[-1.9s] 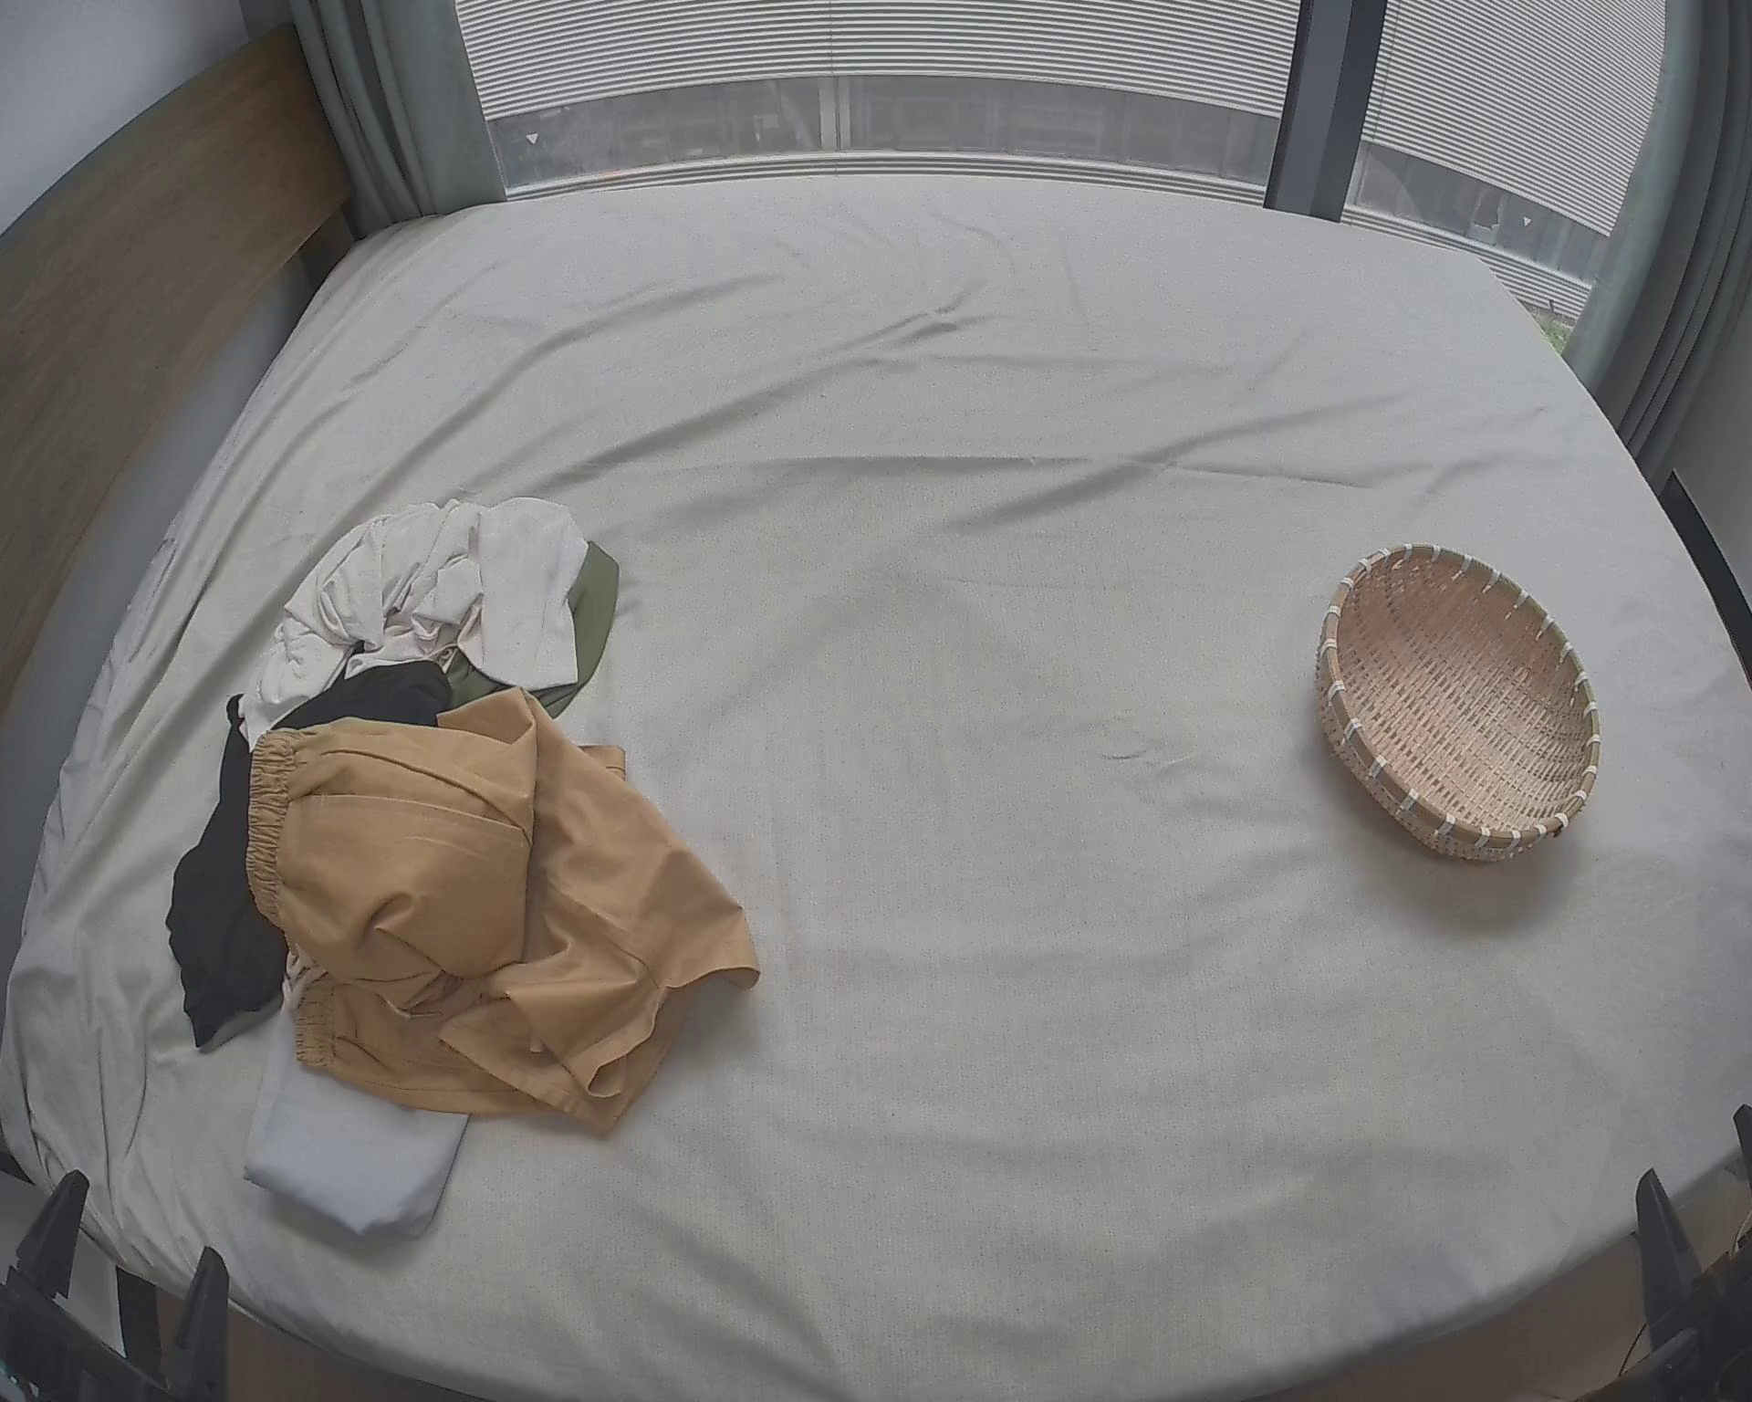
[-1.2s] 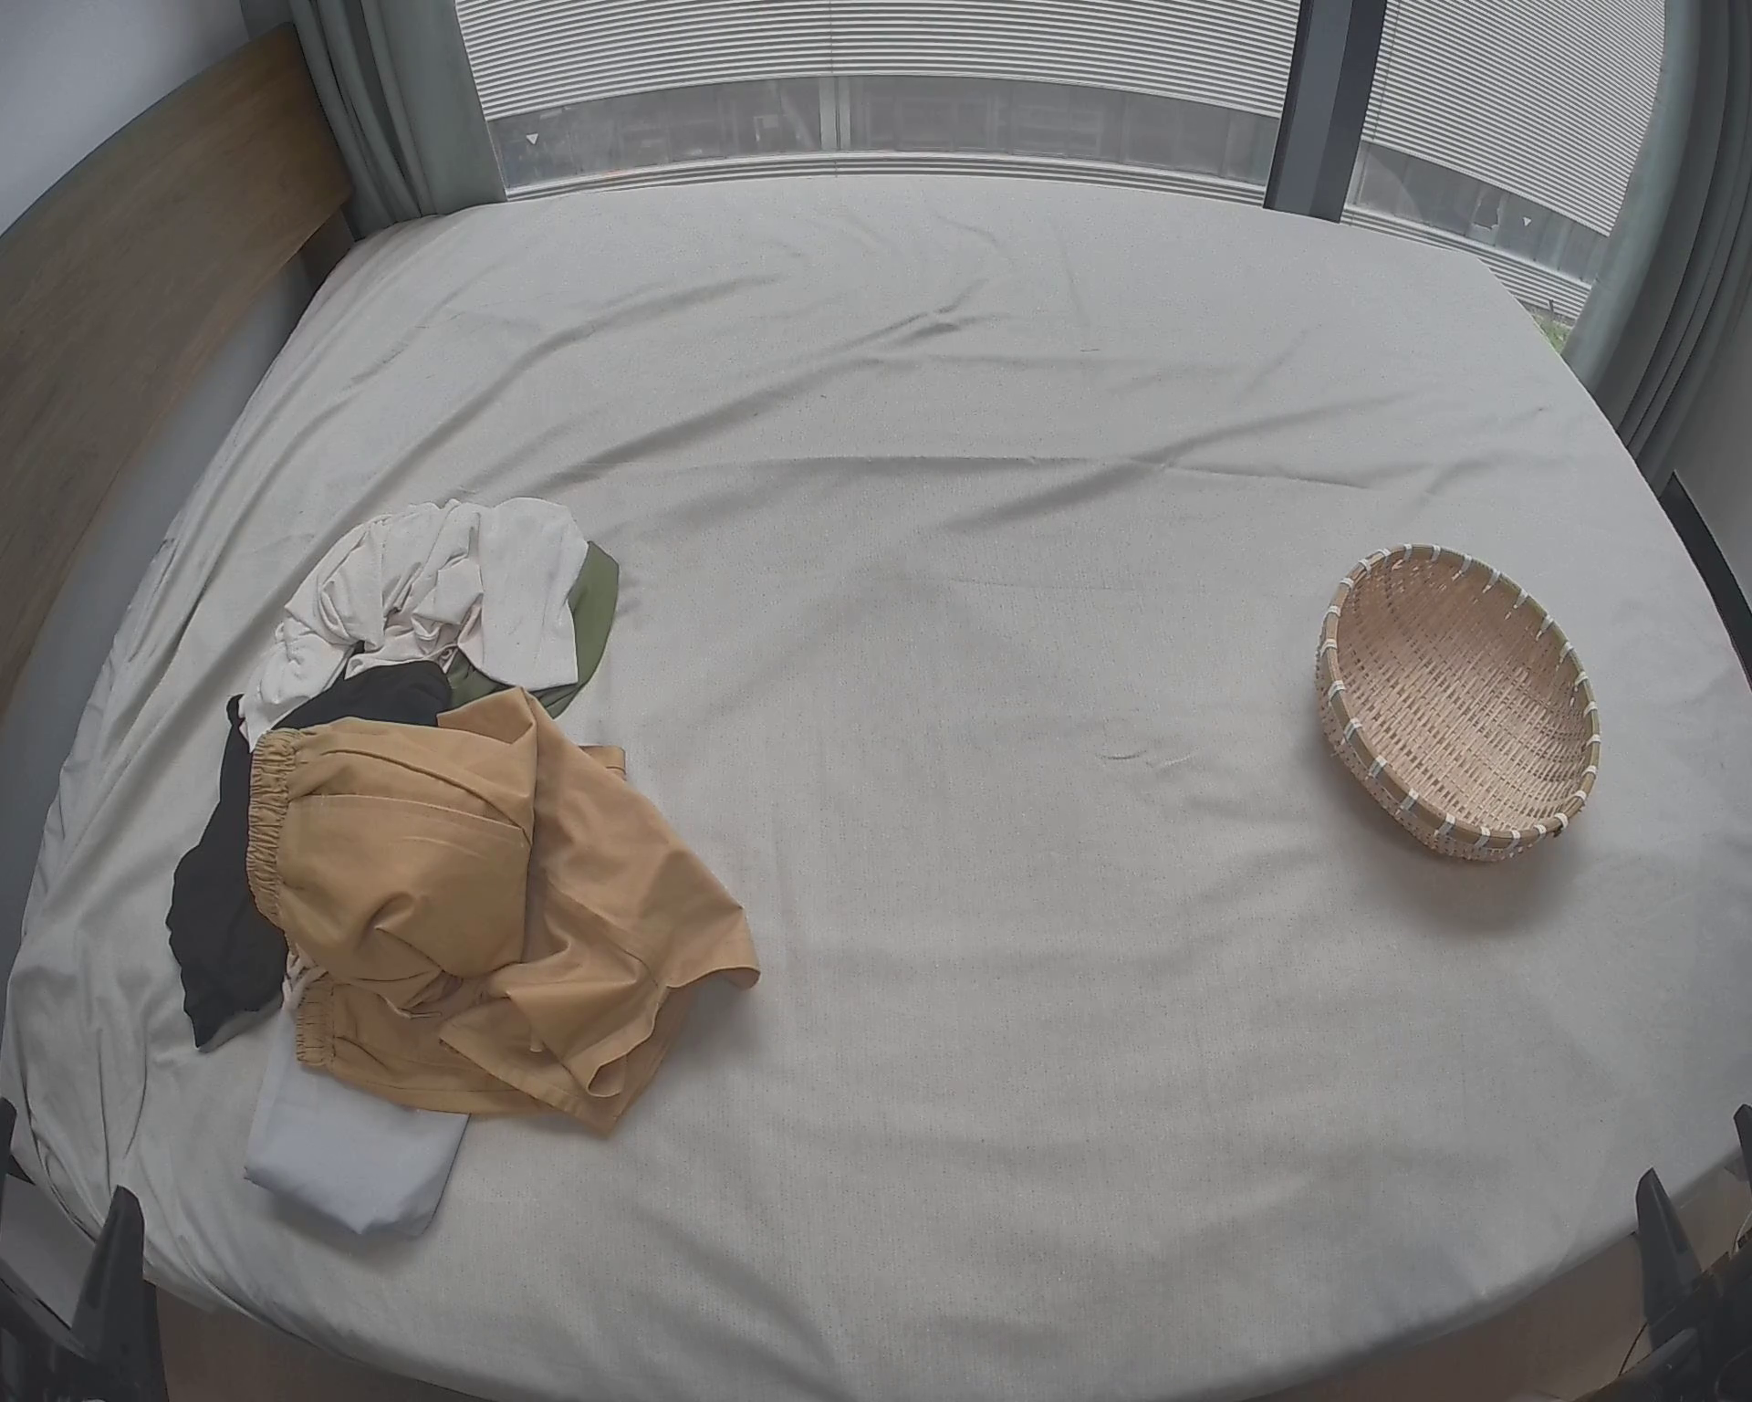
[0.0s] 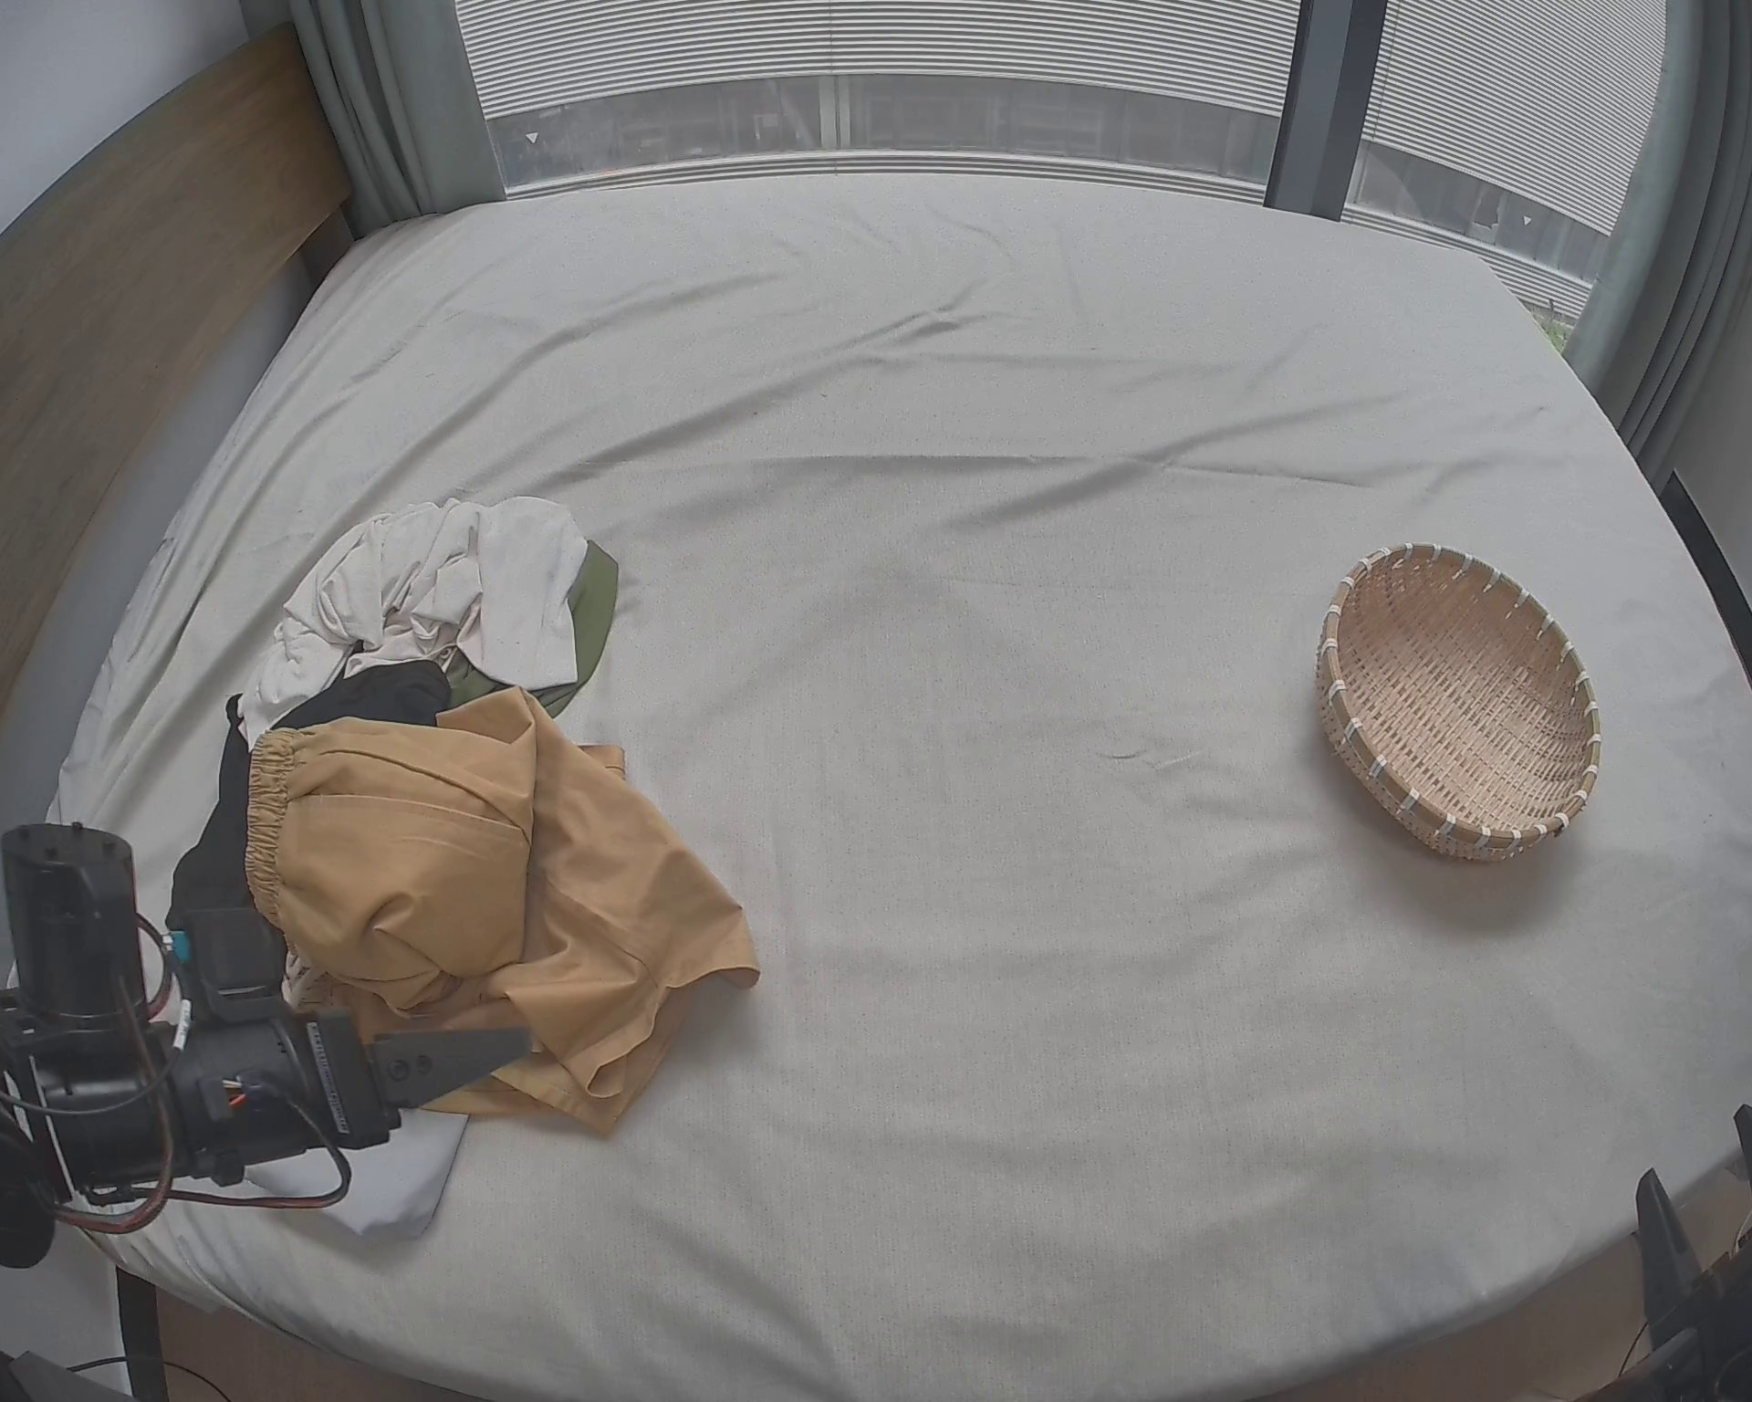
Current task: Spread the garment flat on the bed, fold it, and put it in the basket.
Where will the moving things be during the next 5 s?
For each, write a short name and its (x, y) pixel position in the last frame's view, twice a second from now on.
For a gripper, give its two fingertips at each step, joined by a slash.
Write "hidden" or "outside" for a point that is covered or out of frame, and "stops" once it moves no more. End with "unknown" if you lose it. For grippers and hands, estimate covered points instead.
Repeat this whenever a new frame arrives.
tan drawstring shorts: (487, 909) (487, 909) (487, 909) (487, 909) (492, 909) (513, 911) (585, 934) (694, 966) (792, 994) (834, 1008) (840, 1012)
robot's left gripper: (426, 1049)/(529, 1036) (496, 1057)/(601, 1034) (535, 1101)/(637, 1068) (547, 1110)/(648, 1074) (567, 1062)/(656, 1014) (638, 1053)/(644, 1051) (760, 1038)/(766, 1036) (927, 1024)/(934, 1023) (1035, 1033)/(1042, 1032) (1069, 1051)/(1079, 1050) (964, 1059)/(1086, 1049)

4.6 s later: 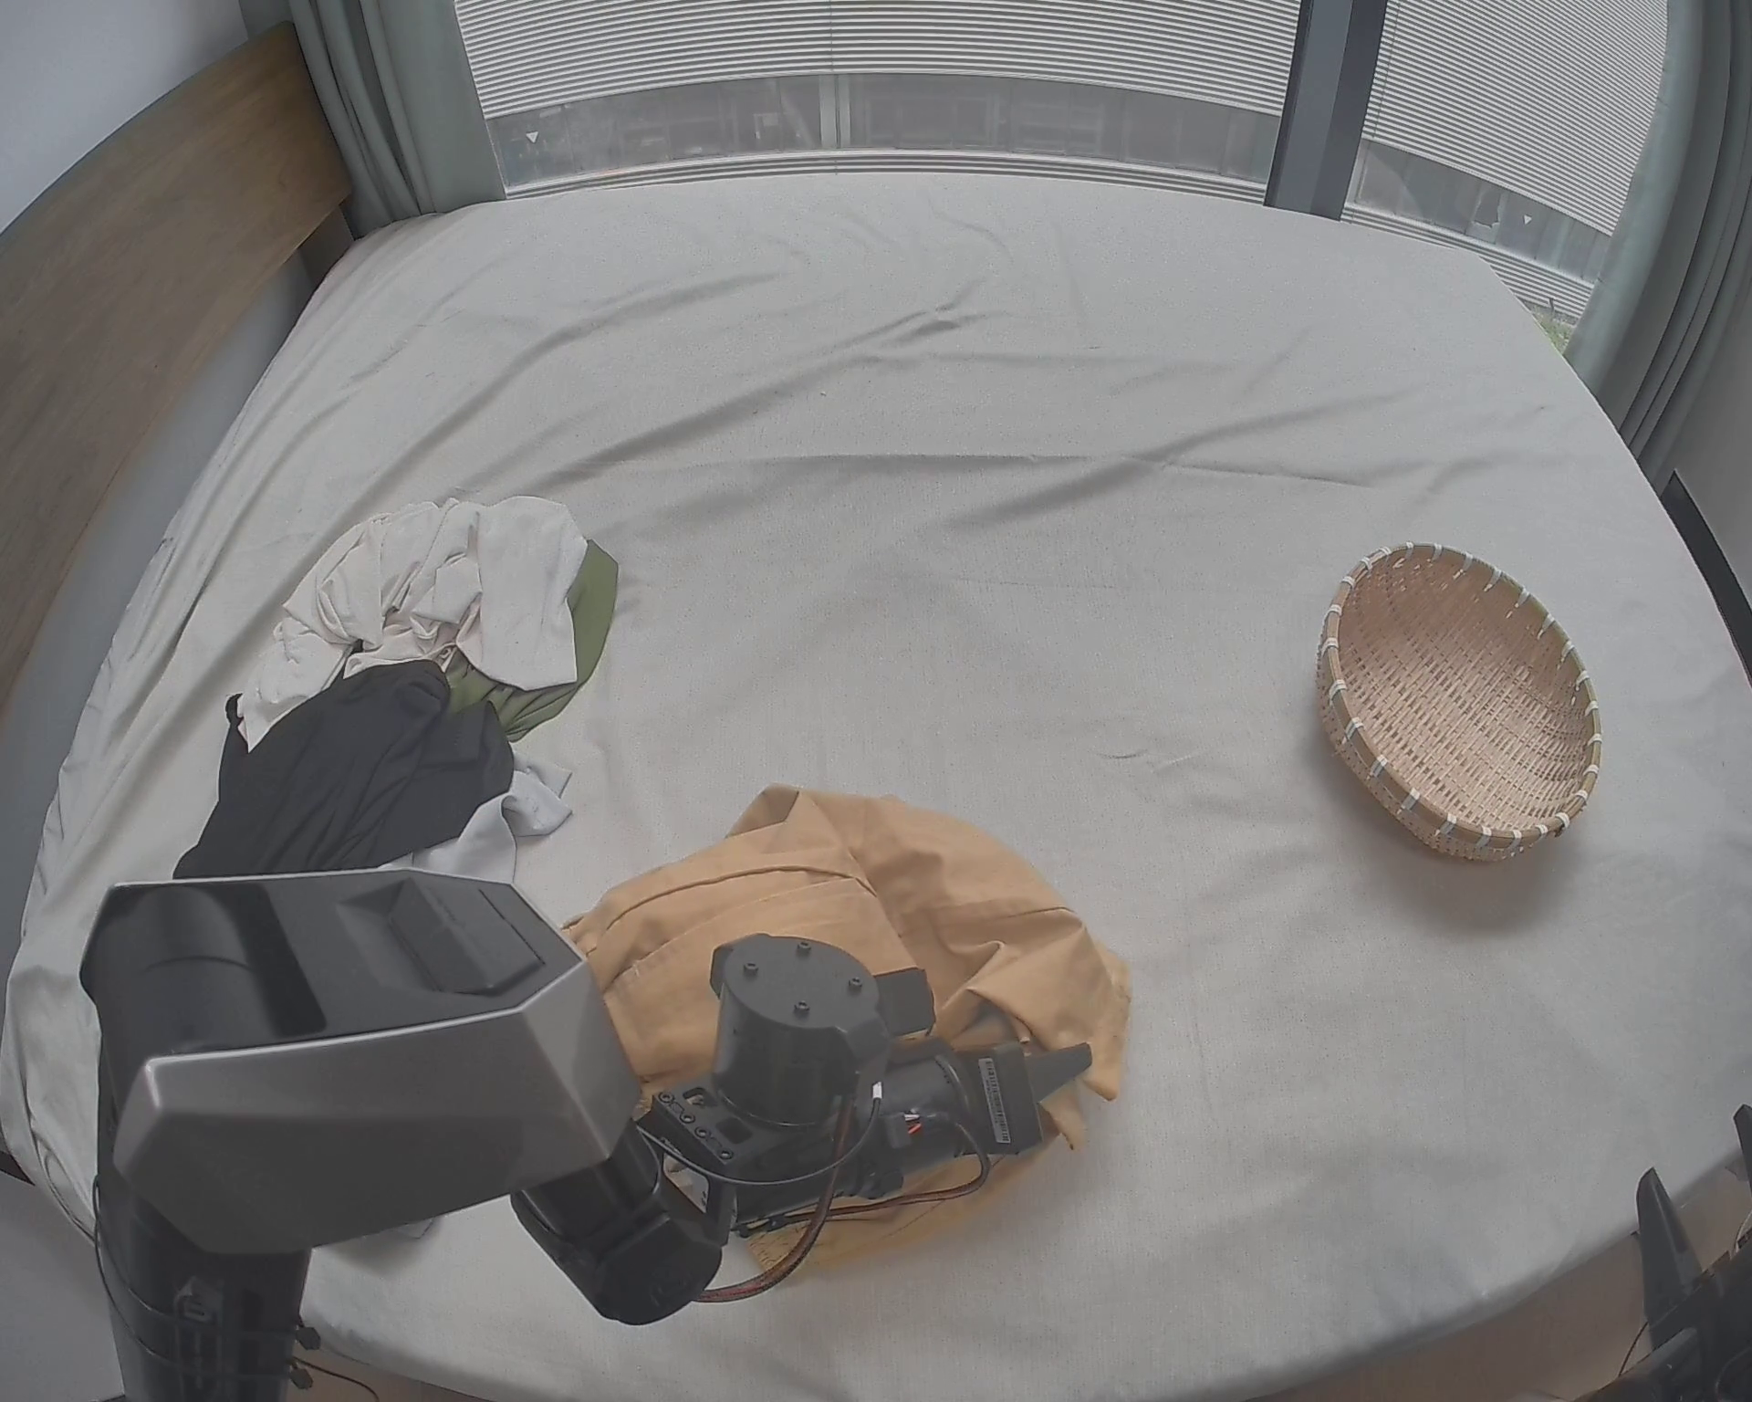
robot's left gripper: (1055, 1049)/(1089, 1047) (949, 1043)/(1073, 1037) (904, 999)/(1032, 990) (788, 948)/(909, 932) (549, 916)/(633, 878) (501, 1025)/(582, 991) (552, 993)/(636, 954) (584, 917)/(657, 861) (638, 914)/(656, 900) (654, 786)/(658, 782) (624, 768)/(627, 765)

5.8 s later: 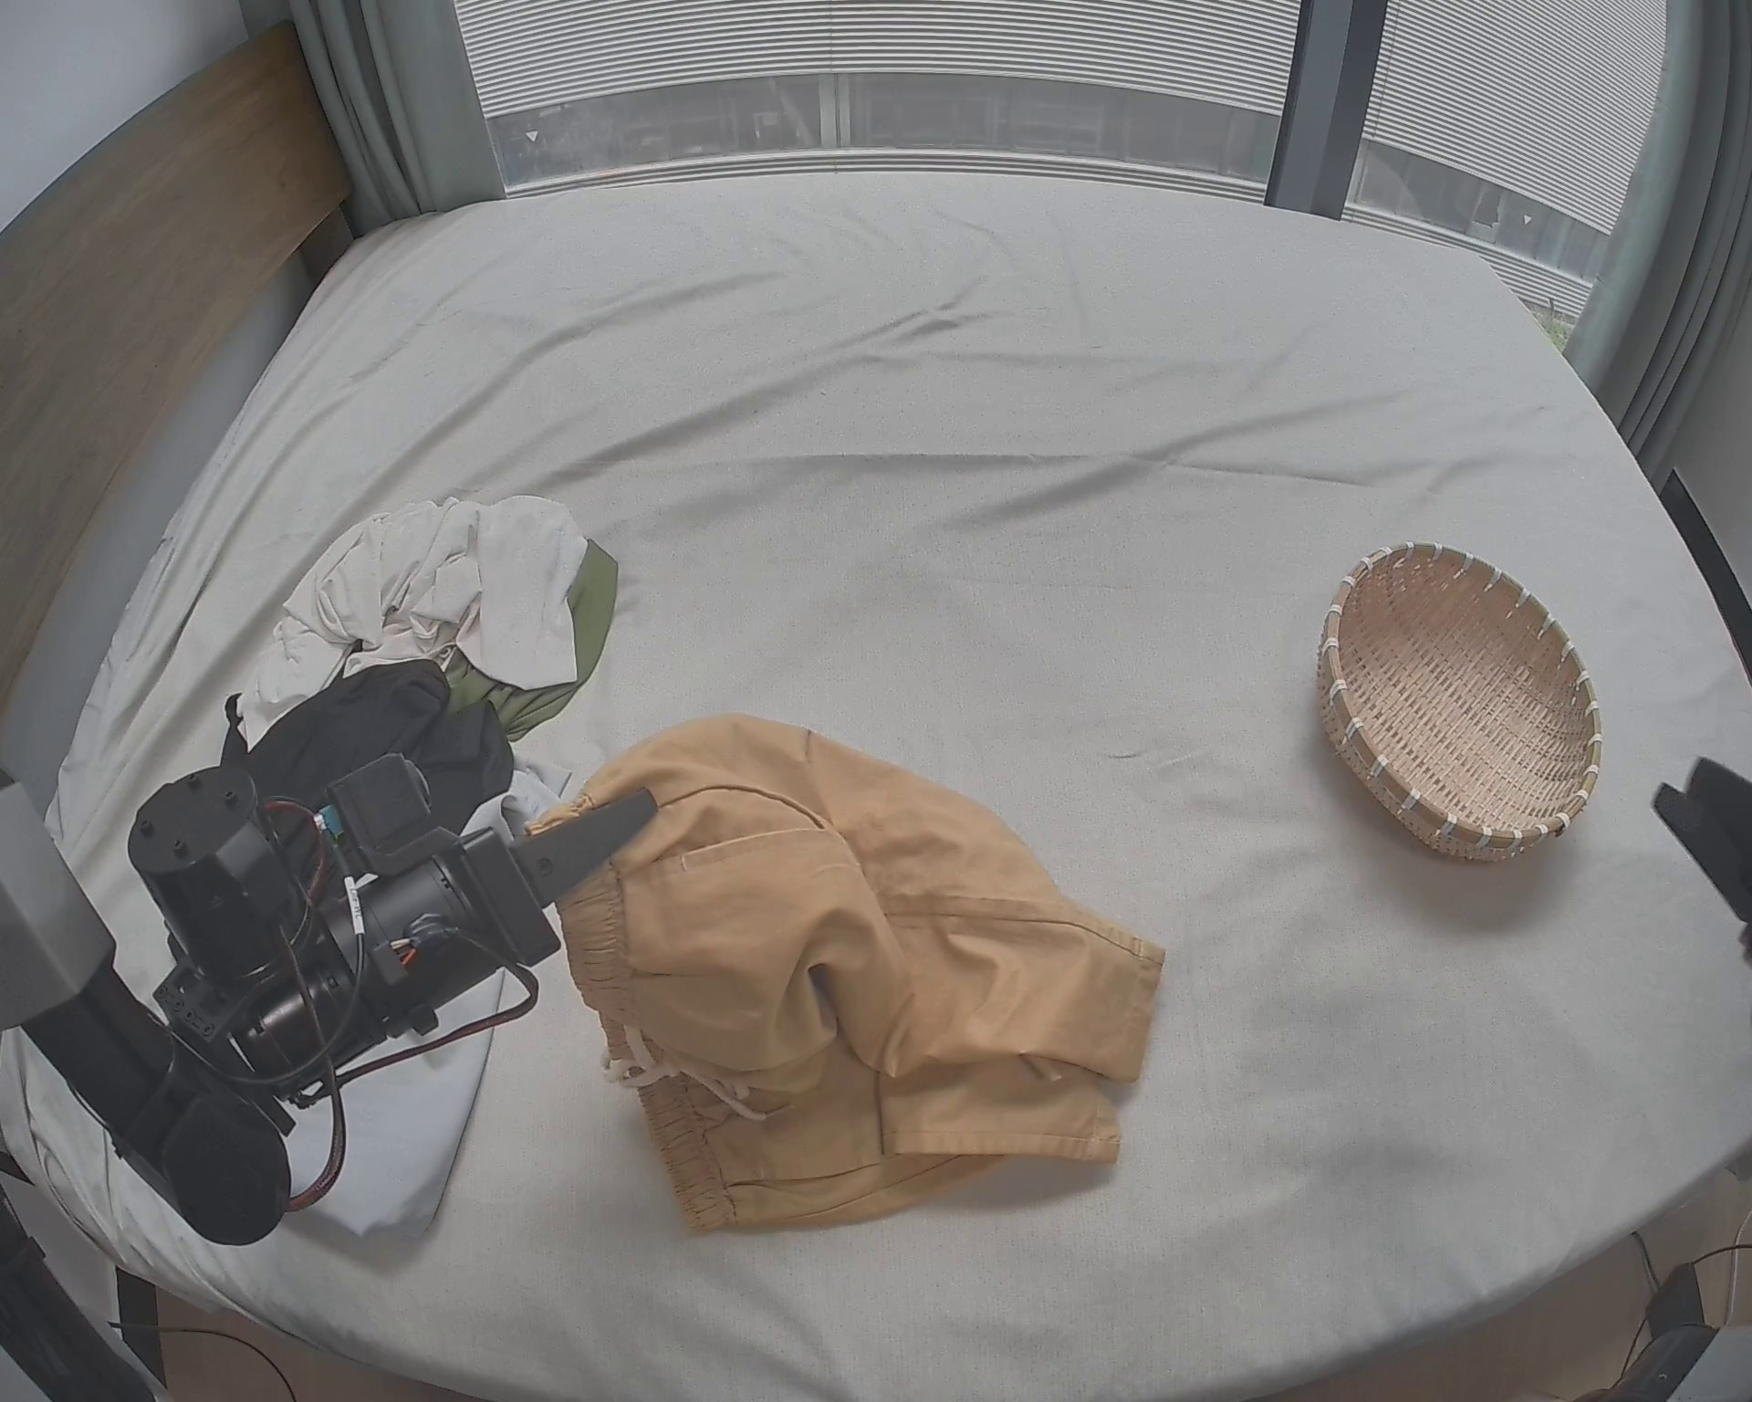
robot's left gripper: (646, 803)/(650, 801) (663, 818)/(668, 818) (661, 843)/(666, 842) (657, 848)/(662, 848) (654, 847)/(659, 847) (630, 825)/(635, 824) (613, 812)/(617, 811) (612, 821)/(617, 821) (610, 828)/(615, 827) stops
robot's right gripper: (1675, 749)/(1643, 778) (1356, 791)/(1395, 826) (1254, 814)/(1312, 846) (1178, 890)/(1249, 913) (1089, 994)/(1168, 1004) (1117, 987)/(1123, 987) (1177, 961)/(1181, 961) (1115, 1032)/(1142, 1029) (1104, 905)/(1173, 928) (1087, 906)/(1148, 936) (1063, 902)/(1121, 928)

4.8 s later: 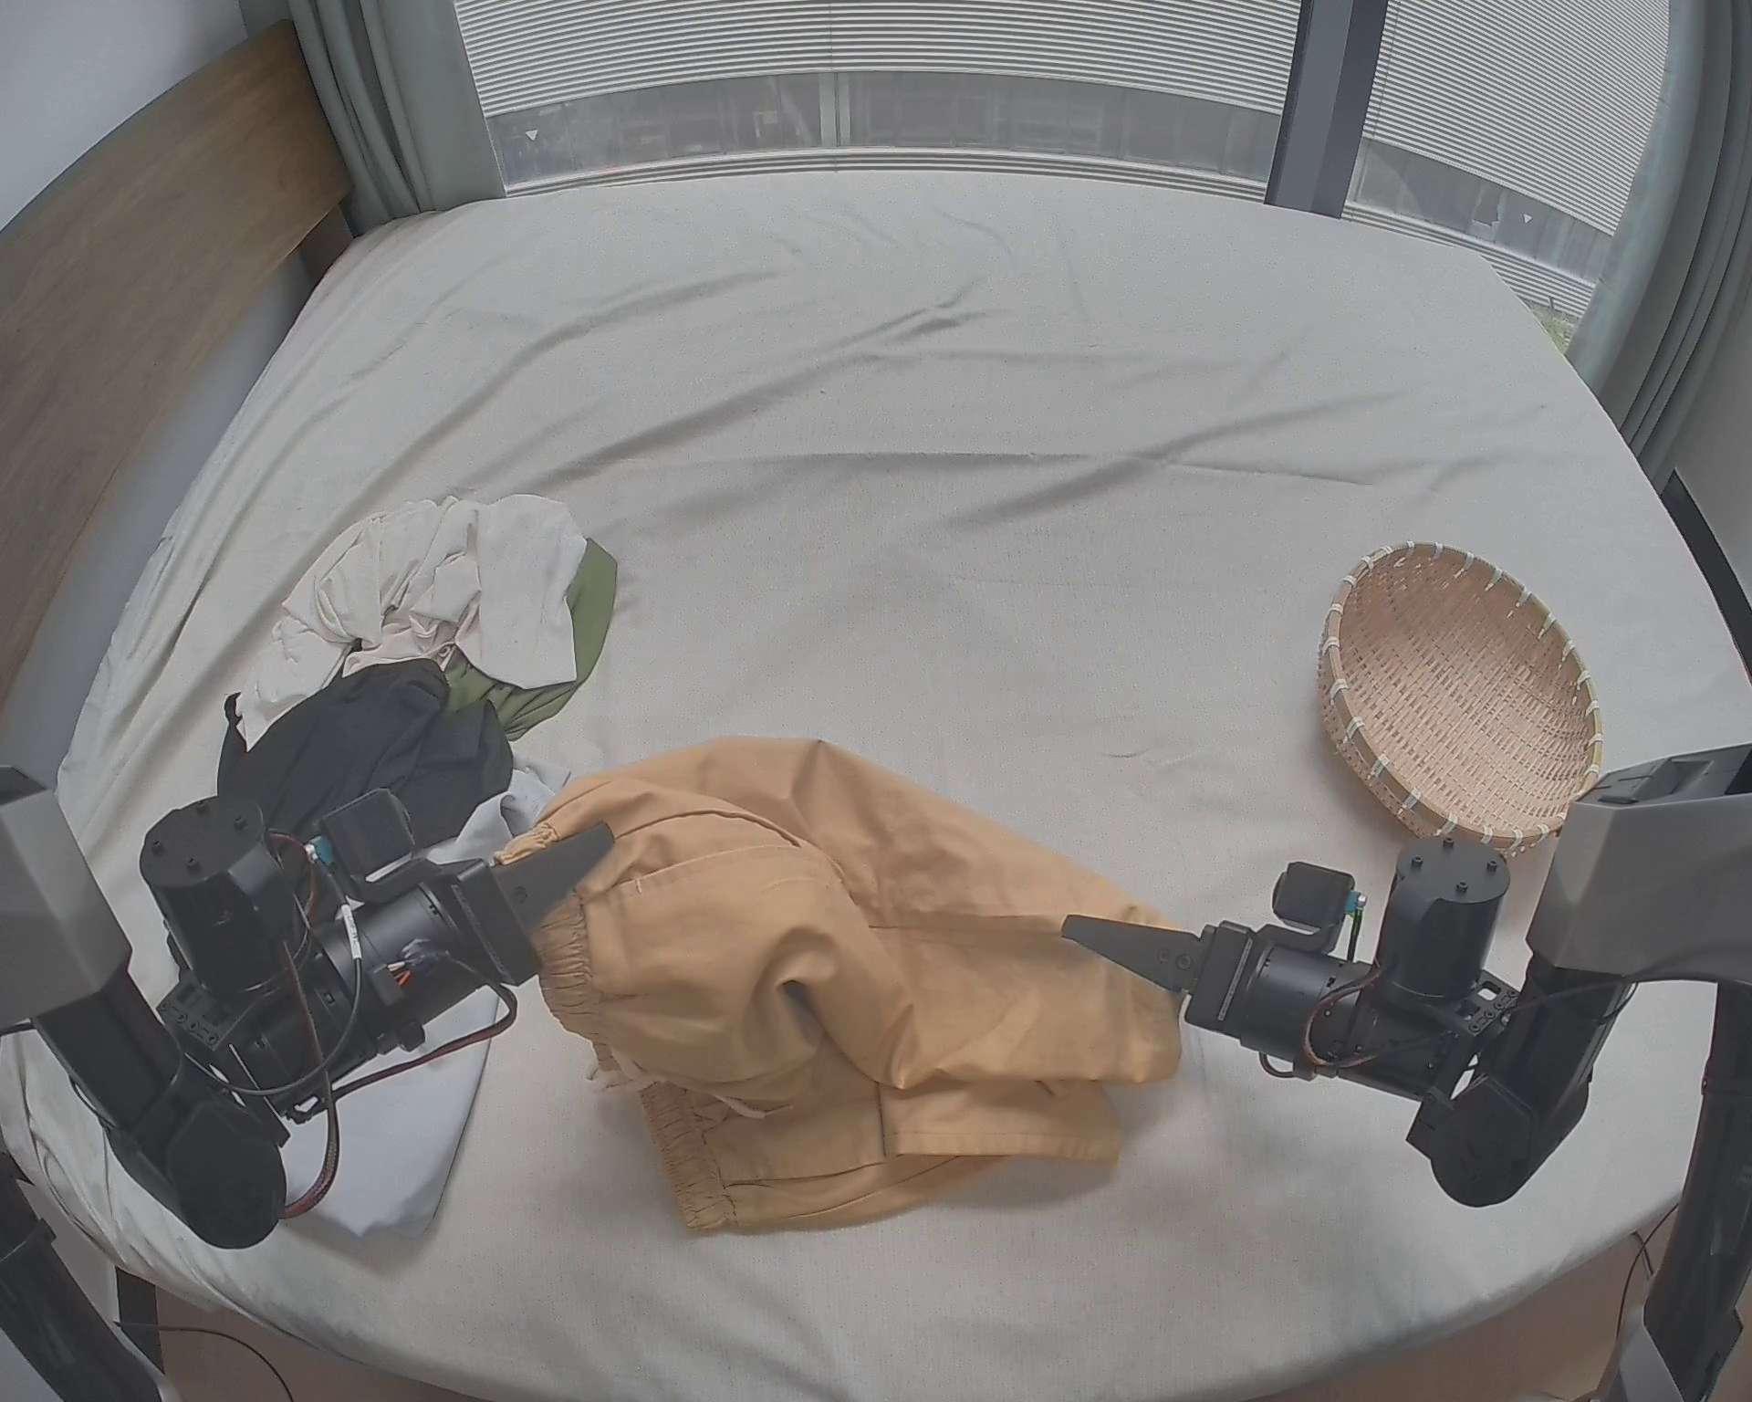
tan drawstring shorts: (832, 972) (832, 972) (831, 972) (839, 965) (843, 962) (835, 966) (843, 947) (864, 905) (884, 863) (922, 796) (946, 754)
robot's left gripper: (600, 835)/(605, 834) (601, 837)/(606, 836) (584, 831)/(589, 830) (577, 822)/(582, 821) (572, 809)/(577, 808) (574, 810)/(579, 809) (571, 811)/(576, 810) (573, 802)/(578, 800) (595, 640)/(598, 640) (548, 497)/(550, 496) (489, 502)/(491, 502)
robot's right gripper: (1070, 917)/(1130, 944) (1056, 904)/(1114, 929) (1052, 936)/(1093, 952) (1123, 907)/(1125, 908) (1121, 885)/(1158, 907) (1073, 912)/(1125, 930) (1077, 873)/(1129, 894) (1133, 869)/(1135, 870) (1274, 709)/(1275, 711) (1469, 500)/(1468, 502) (1550, 484)/(1550, 486)

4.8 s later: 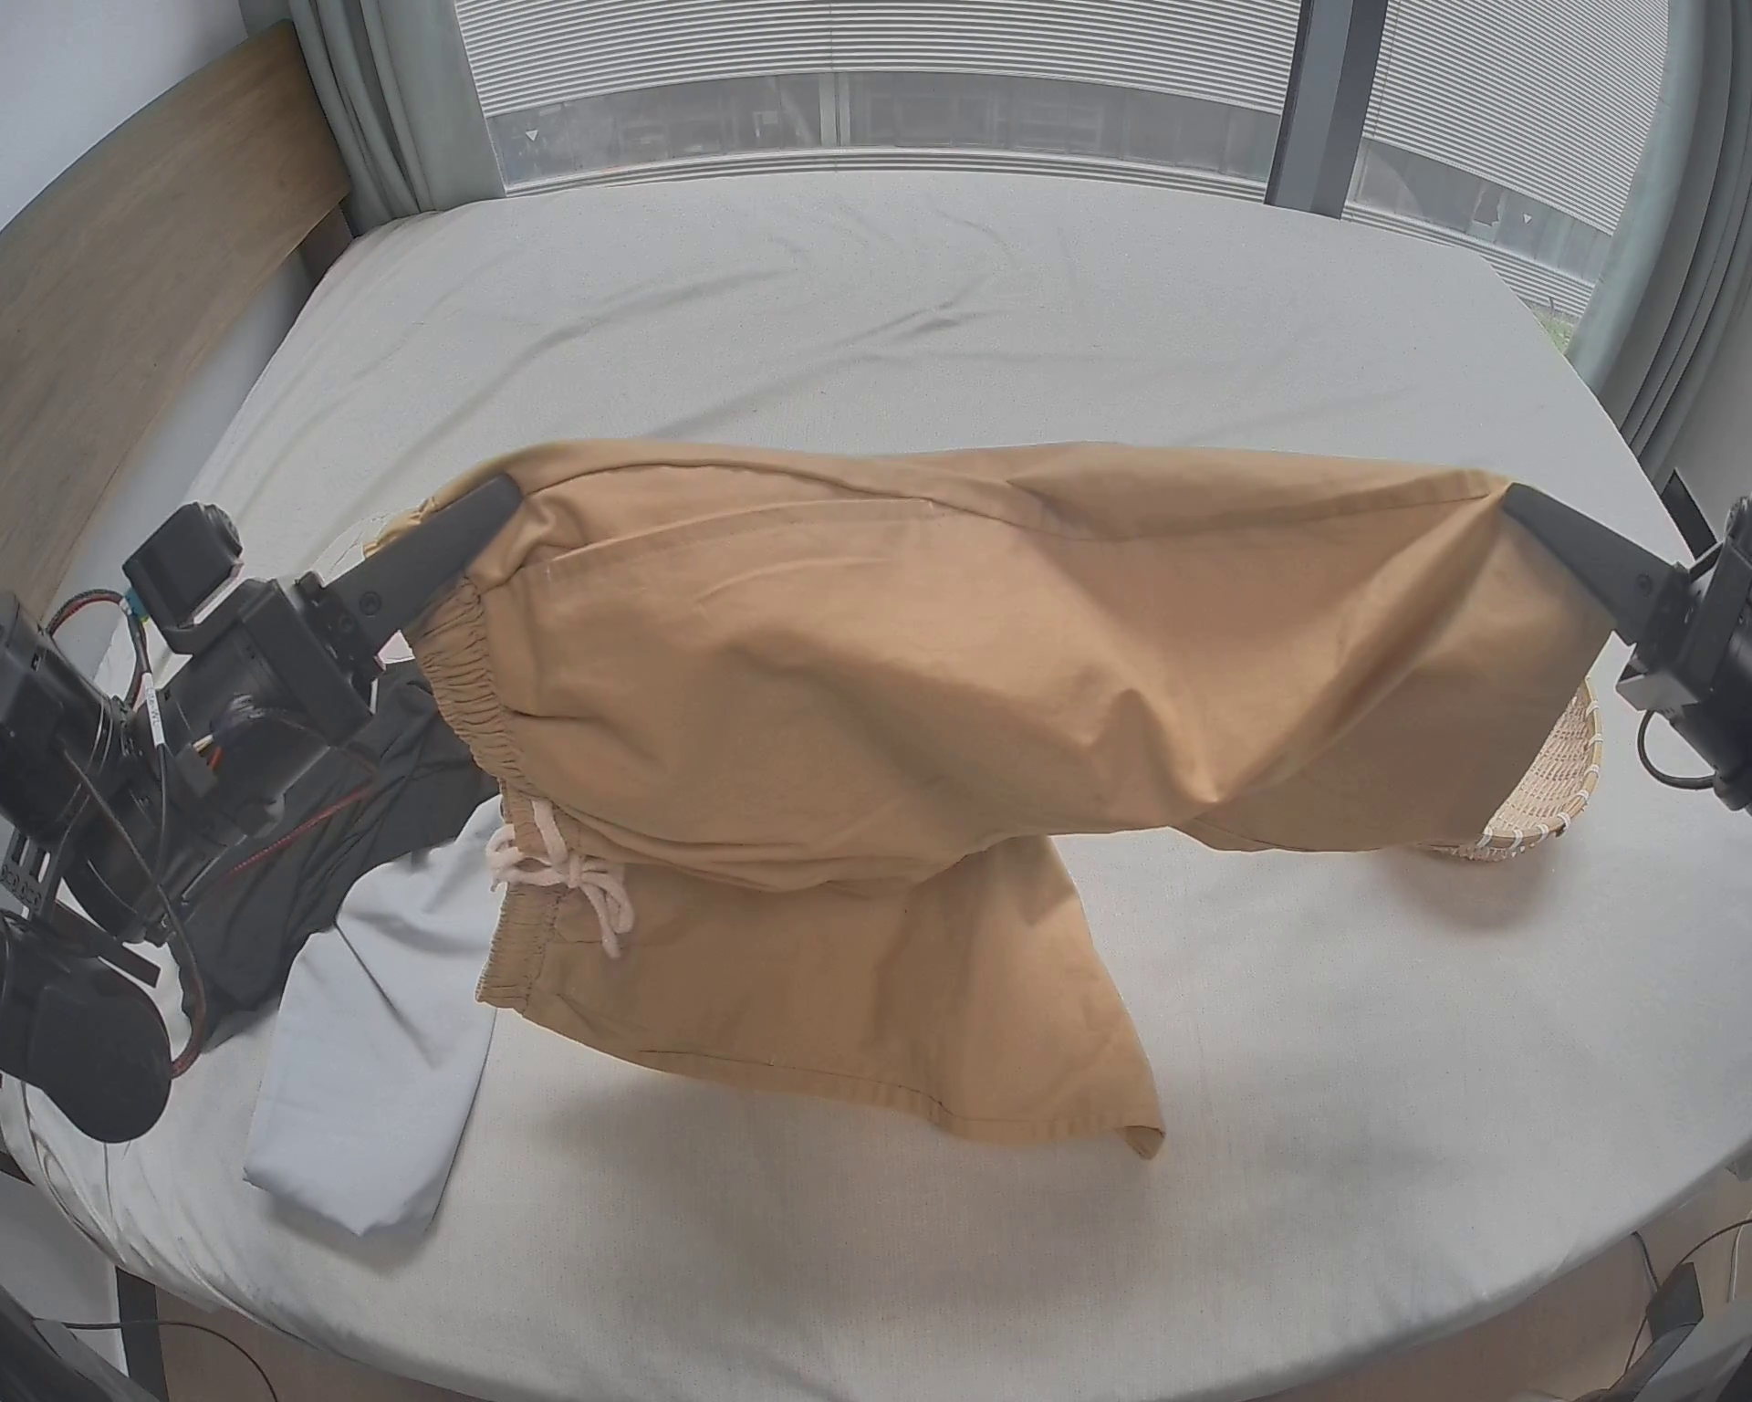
tan drawstring shorts: (945, 756) (946, 755) (938, 763) (923, 769) (911, 767) (888, 790) (862, 818) (849, 838) (849, 841) (849, 841) (858, 854)
robot's left gripper: (497, 488)/(499, 487) (461, 522)/(463, 521) (443, 538)/(445, 537) (477, 530)/(480, 529) (523, 484)/(527, 481) (565, 500)/(575, 495) (555, 533)/(627, 491) (506, 640)/(597, 599) (469, 751)/(560, 721) (544, 838)/(634, 848) (559, 882)/(650, 894)
robot's right gripper: (1528, 478)/(1528, 481) (1562, 507)/(1561, 509) (1548, 537)/(1548, 539) (1442, 525)/(1443, 527) (1354, 507)/(1356, 509) (1304, 477)/(1309, 482) (1263, 529)/(1315, 564) (1234, 694)/(1288, 705) (1206, 821)/(1268, 818) (1098, 988)/(1177, 966) (1095, 1025)/(1114, 1019)

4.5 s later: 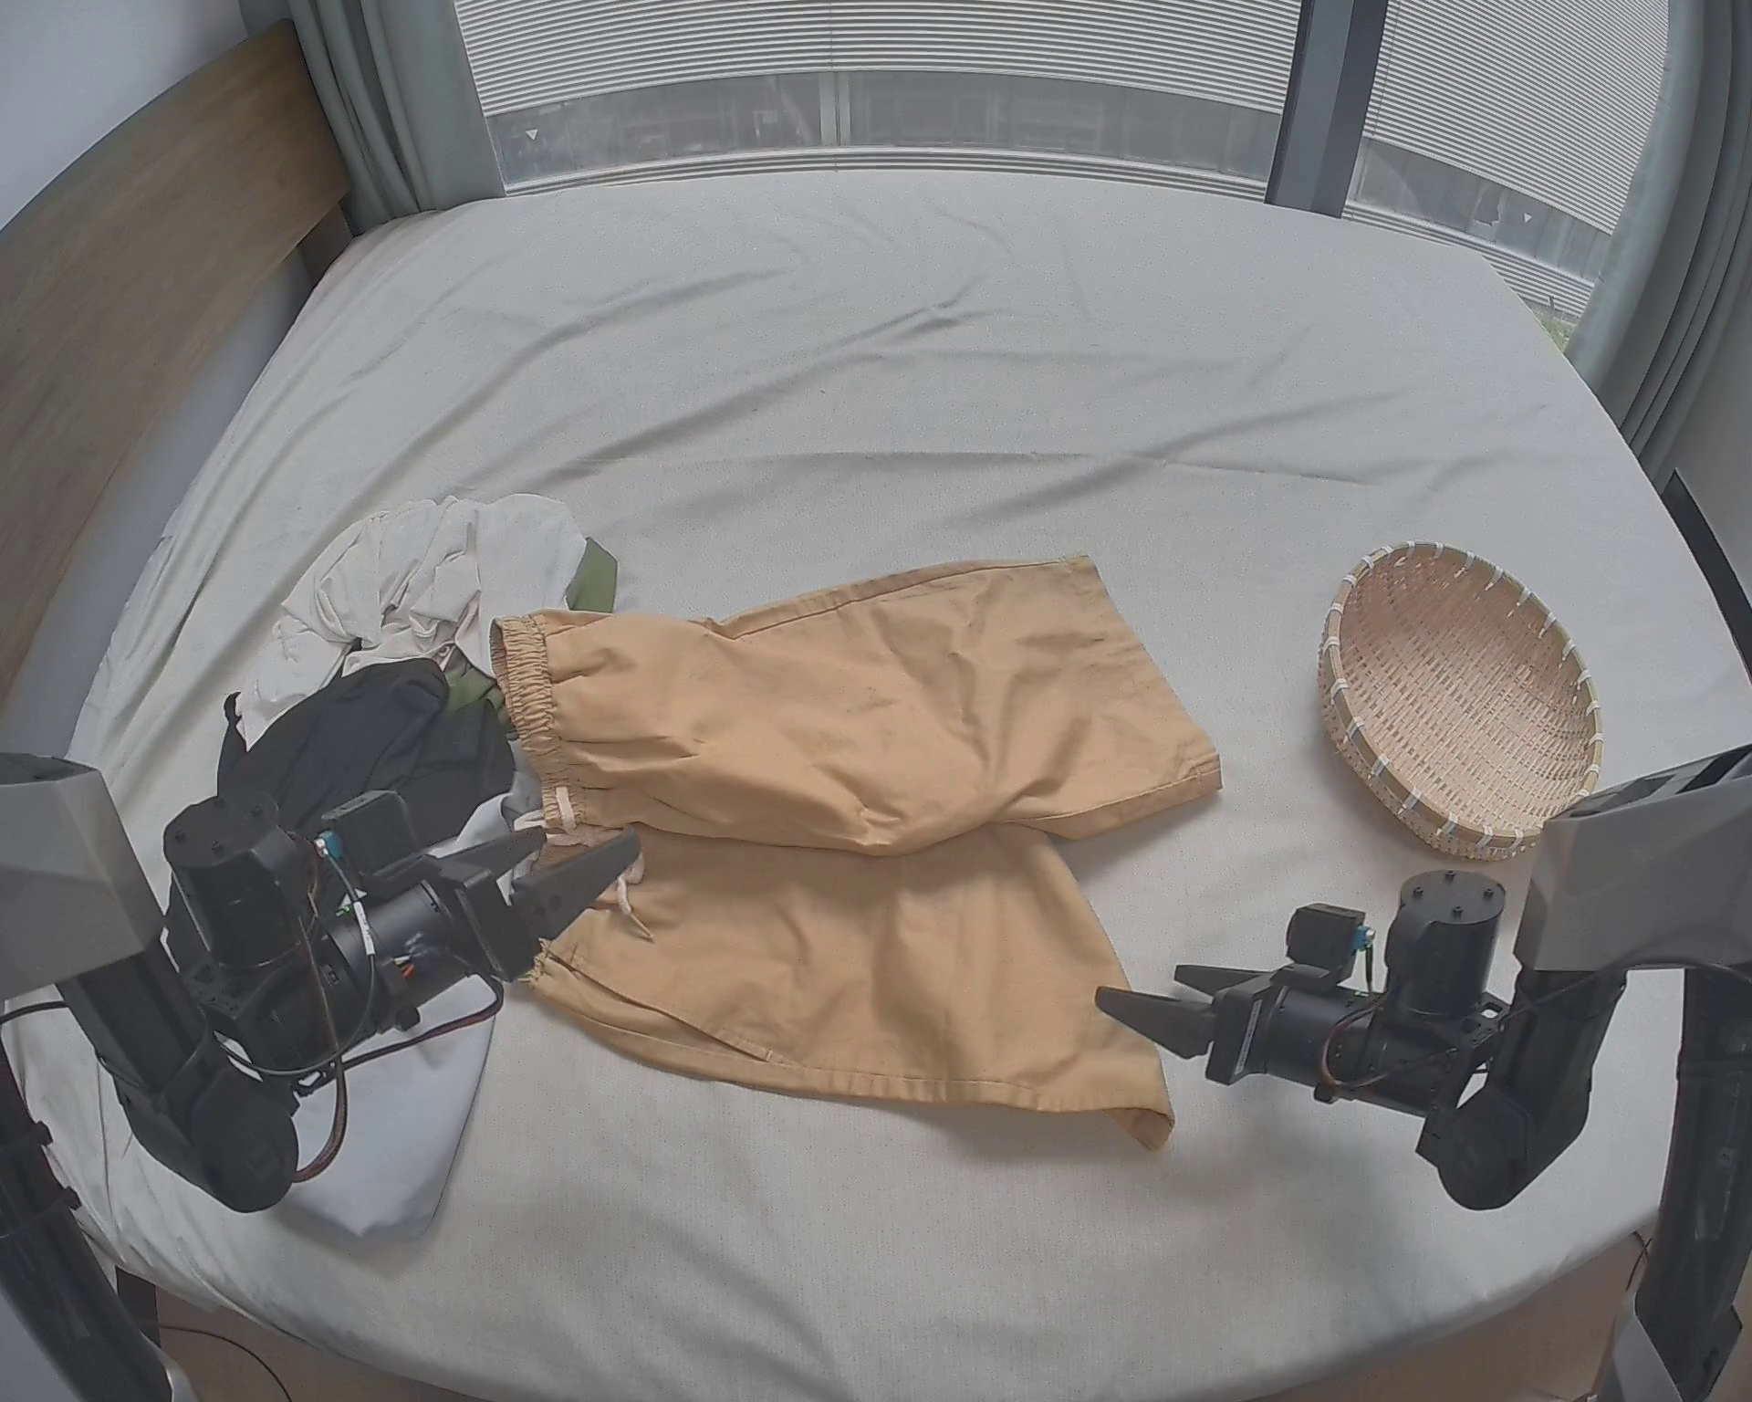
tan drawstring shorts: (849, 841) (858, 854) (867, 868) (876, 882) stops
robot's left gripper: (544, 838)/(634, 848) (559, 882)/(650, 894) (559, 892)/(649, 904) (558, 891)/(648, 903) (557, 894)/(648, 906) (559, 891)/(649, 903) (557, 895)/(648, 907) (555, 904)/(646, 916) (554, 912)/(645, 925) stops
robot's right gripper: (1098, 988)/(1177, 966) (1095, 1025)/(1114, 1019) (1164, 1079)/(1168, 1078) (1165, 1174)/(1169, 1171) (1087, 1093)/(1174, 1058) (1066, 967)/(1150, 957) (1064, 943)/(1069, 942) (1125, 896)/(1129, 896) (1064, 915)/(1069, 914) (946, 994)/(999, 970) (1051, 993)/(1146, 954)

